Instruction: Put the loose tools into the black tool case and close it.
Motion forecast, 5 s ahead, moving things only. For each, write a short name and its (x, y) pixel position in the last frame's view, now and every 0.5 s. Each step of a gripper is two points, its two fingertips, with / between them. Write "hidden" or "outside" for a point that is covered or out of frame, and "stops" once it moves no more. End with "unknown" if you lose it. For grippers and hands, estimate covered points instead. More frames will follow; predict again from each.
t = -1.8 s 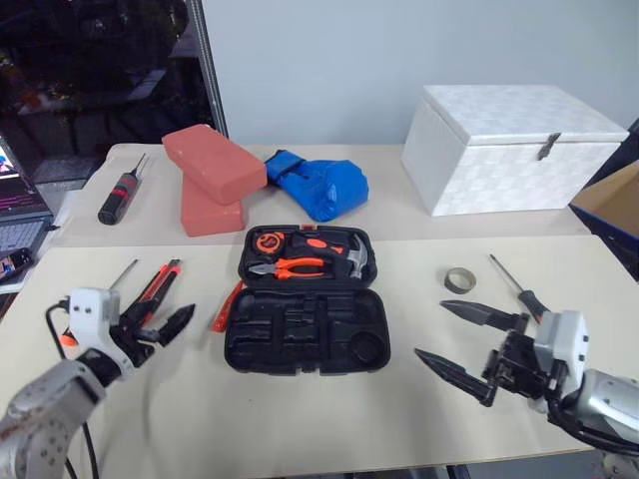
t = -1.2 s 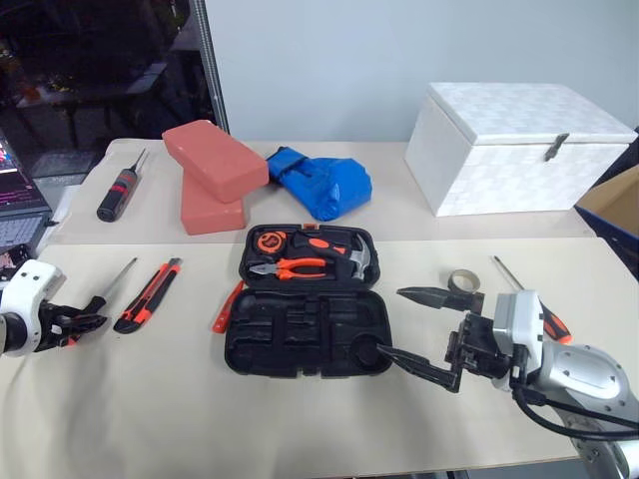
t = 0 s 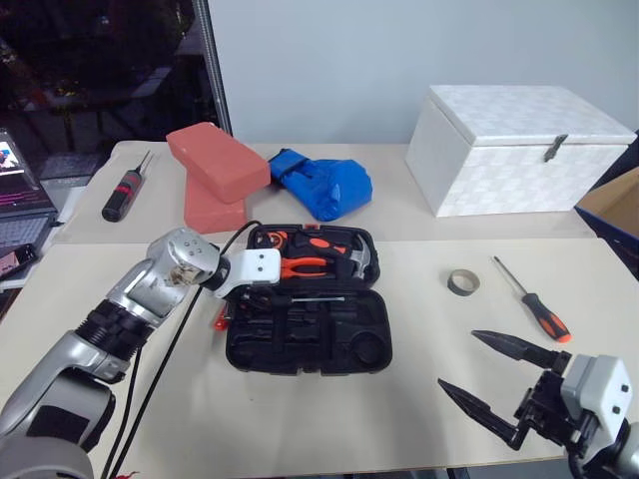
black and orange screwdriver: (539, 308) (541, 309) (540, 309) (536, 306) (534, 305) (489, 284) (388, 292) (338, 308) (338, 312) stops
orange and black utility knife: hidden hidden (158, 292) (156, 296) (151, 298) (142, 302) (145, 298) stops
left gripper: (272, 296)/(270, 304) (265, 290)/(263, 305) (292, 292)/(293, 299) (319, 291)/(321, 295) (352, 282)/(360, 314) (319, 284)/(332, 318) (253, 306)/(267, 341) (222, 315)/(236, 352) (226, 311)/(241, 347) (234, 308)/(249, 342) (186, 301)/(212, 319)
right gripper: (471, 332)/(437, 379) (466, 327)/(434, 374) (480, 317)/(440, 353) (522, 318)/(477, 342) (538, 308)/(515, 320) (497, 282)/(485, 295) (403, 287)/(398, 300) (359, 302)/(357, 316) (354, 307)/(352, 320) (341, 311)/(339, 319) (343, 297)/(337, 323)

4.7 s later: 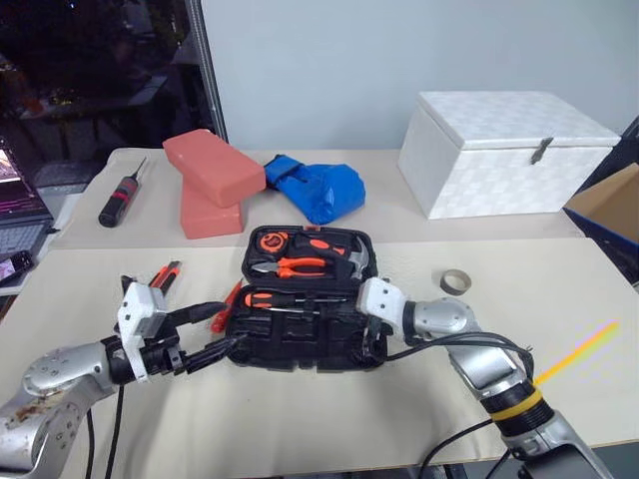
orange voltage tester pen: (227, 308) (226, 309) (224, 309) (224, 302) (249, 305) (291, 322) (283, 321) stops
small roll of black tape: (455, 282) (458, 282) (457, 282) (465, 285) (469, 286) (464, 283) stops
left gripper: (228, 305)/(246, 336) (158, 298)/(190, 307) (192, 315)/(220, 330) (206, 307)/(224, 321) (235, 304)/(244, 316) (273, 314)/(277, 330) (259, 315)/(264, 327) (264, 314)/(268, 324) (276, 313)/(279, 320) (288, 312)/(289, 316) (283, 317)/(284, 321)
right gripper: (337, 312)/(335, 318) (347, 286)/(338, 325) (370, 292)/(358, 346) (383, 290)/(369, 345) (406, 300)/(392, 356) (426, 312)/(412, 370) (429, 317)/(412, 376) (429, 318)/(412, 377) (429, 318)/(412, 377) (428, 318)/(411, 377) (424, 318)/(408, 377)

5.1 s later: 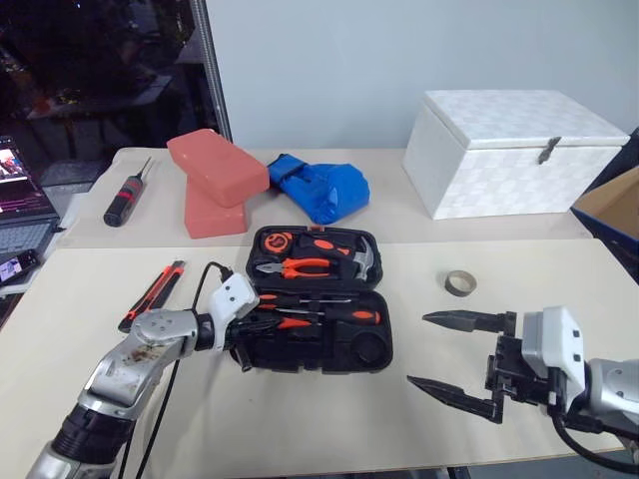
black tool case: (313, 301) (313, 301) (316, 301) (314, 301) (315, 300) (316, 300) (316, 301) (316, 298) (316, 295) (316, 298) (326, 297)
black and orange screwdriver: (287, 300) (286, 301) (289, 300) (287, 300) (288, 299) (290, 299) (290, 299) (290, 295) (289, 293) (289, 297) (299, 296)
black and orange screwdriver: (341, 315) (341, 316) (344, 317) (343, 316) (342, 315) (344, 315) (344, 315) (343, 311) (342, 308) (344, 312) (355, 314)
orange voltage tester pen: (279, 322) (278, 322) (281, 322) (279, 321) (280, 320) (282, 320) (282, 320) (282, 316) (282, 315) (282, 319) (291, 319)
orange and black utility knife: (152, 297) (151, 296) (152, 295) (218, 312) (294, 332) (298, 346) (295, 349) (295, 344) (294, 342) (294, 348) (304, 348)
left gripper: (281, 318)/(282, 322) (236, 268)/(240, 273) (152, 285)/(181, 296) (220, 304)/(232, 321) (295, 321)/(298, 349) (301, 331)/(306, 356) (304, 299)/(323, 330) (309, 320)/(318, 337) (318, 326)/(321, 338) (333, 287)/(347, 321) (320, 289)/(338, 322)
right gripper: (422, 317)/(407, 377) (408, 305)/(396, 365) (396, 296)/(385, 356) (412, 306)/(400, 366) (430, 315)/(416, 375) (436, 318)/(421, 379) (438, 319)/(422, 381) (460, 309)/(434, 358) (476, 295)/(444, 329) (466, 269)/(444, 286) (455, 263)/(440, 285)

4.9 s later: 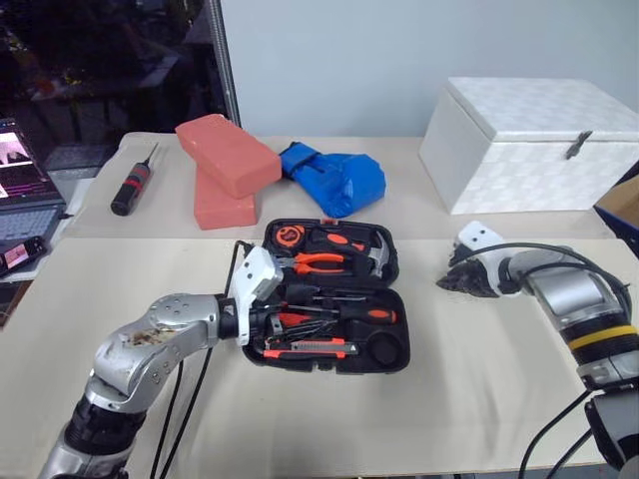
black tool case: (327, 297) (319, 296) (319, 296) (316, 297) (318, 296) (319, 297) (321, 296) (316, 297) (319, 296) (328, 276) (334, 272)
black and orange screwdriver: (356, 314) (348, 310) (348, 311) (344, 311) (346, 311) (347, 312) (348, 311) (347, 313) (349, 311) (356, 301) (359, 300)
orange and black utility knife: (306, 348) (298, 346) (298, 346) (294, 346) (296, 345) (297, 345) (298, 343) (296, 346) (300, 347) (308, 335) (313, 333)
small roll of black tape: (473, 278) (467, 279) (467, 279) (423, 285) (371, 339) (378, 343) (375, 346) (374, 349) (378, 346) (386, 333) (389, 333)
left gripper: (319, 289)/(337, 321) (324, 288)/(341, 322) (330, 284)/(346, 321) (313, 294)/(326, 333) (276, 307)/(285, 347) (276, 306)/(287, 345) (257, 260)/(279, 276) (268, 241)/(270, 245) (260, 242)/(262, 249) (262, 225)/(264, 230) (264, 224)/(266, 229)
right gripper: (449, 262)/(436, 283) (480, 267)/(455, 292) (469, 262)/(455, 284) (426, 286)/(417, 295) (377, 340)/(370, 352) (385, 344)/(378, 359) (349, 279)/(351, 307) (381, 244)/(381, 251) (384, 246)/(384, 253) (394, 233)/(396, 240) (407, 237)/(408, 243)

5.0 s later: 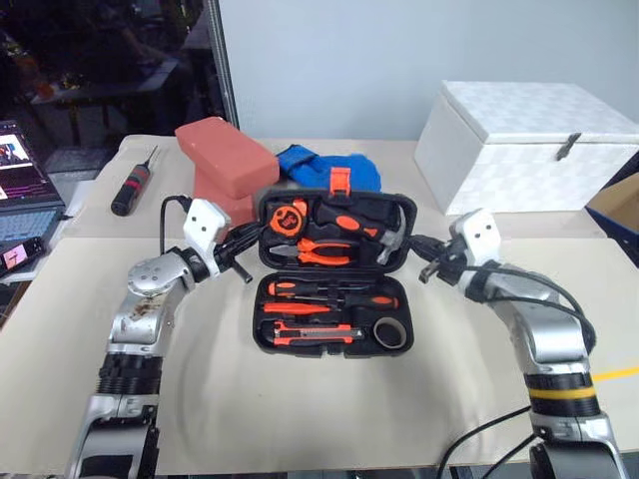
black tool case: (334, 272) (335, 323) (319, 305) (312, 280) (299, 274) (299, 274) (299, 274) (292, 273) (287, 273) stops
left gripper: (264, 224)/(266, 229) (197, 308)/(199, 335) (268, 323)/(270, 328) (295, 303)/(295, 308) stops
right gripper: (407, 237)/(408, 243) (469, 363)/(463, 374) (379, 336)/(376, 340) (384, 295)/(374, 305) (351, 292)/(332, 310) (345, 297)/(332, 307) (345, 291)/(332, 302) (340, 283)/(324, 298) (332, 286)/(328, 292) (327, 283)/(325, 287) (317, 273)/(315, 277)

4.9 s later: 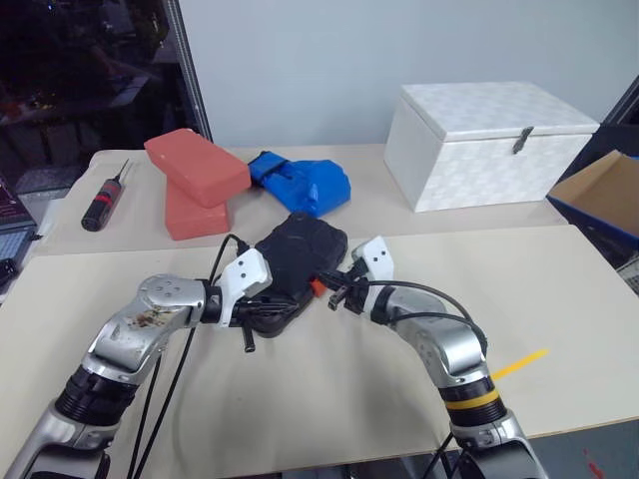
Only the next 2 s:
black tool case: (284, 273) (280, 278) (273, 280) (270, 280) (279, 278)
left gripper: (298, 303)/(298, 308) (294, 306)/(294, 311) (293, 309)/(293, 314) (290, 310)/(291, 316) (276, 294)/(279, 304)
right gripper: (318, 272)/(316, 276) (313, 275)/(312, 279) (307, 274)/(305, 278) (310, 272)/(307, 278) (342, 263)/(334, 277)

